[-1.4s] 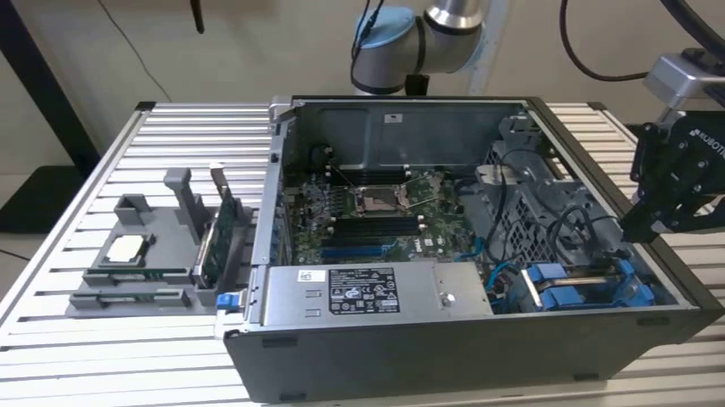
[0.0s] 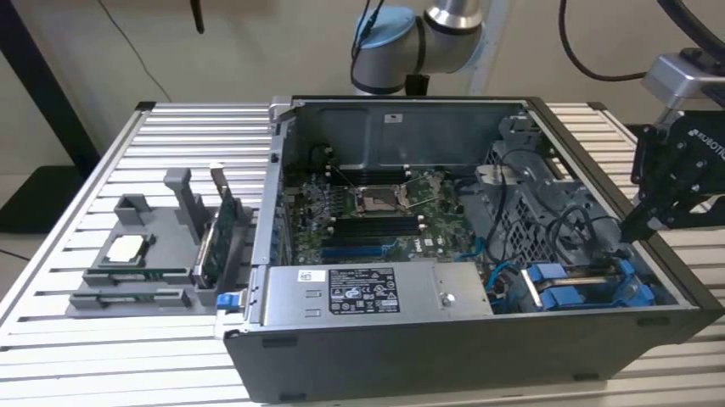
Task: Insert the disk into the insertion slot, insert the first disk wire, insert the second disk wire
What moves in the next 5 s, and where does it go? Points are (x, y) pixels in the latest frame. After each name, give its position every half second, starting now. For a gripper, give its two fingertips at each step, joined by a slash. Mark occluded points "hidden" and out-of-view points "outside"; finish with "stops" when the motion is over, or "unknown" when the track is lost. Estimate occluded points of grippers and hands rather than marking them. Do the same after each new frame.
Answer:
black disk wire: (589, 227) (586, 226) (582, 222) (577, 217) (570, 216) (565, 216) (562, 218) (561, 220) (562, 222) stops
gripper: (630, 230)/(634, 235) (627, 227)/(630, 232) (622, 223)/(625, 228) (616, 220)/(619, 224) (606, 218)/(609, 223) (591, 218)/(594, 223) (584, 221)/(586, 226) (582, 228)/(585, 232) (585, 235)/(588, 240) (589, 241)/(592, 246) (594, 245)/(597, 250)

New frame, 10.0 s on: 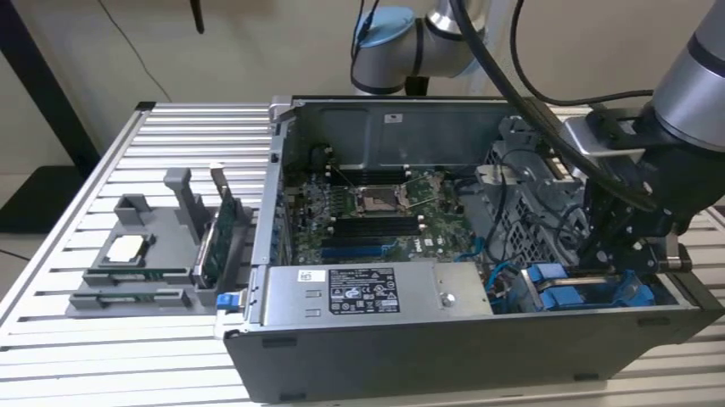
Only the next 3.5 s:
gripper: (588, 256)/(591, 261) (587, 254)/(589, 259) (588, 256)/(590, 261) (586, 258)/(588, 264) (586, 251)/(591, 263) (593, 240)/(599, 252) (599, 232)/(605, 244) (603, 228)/(609, 240)

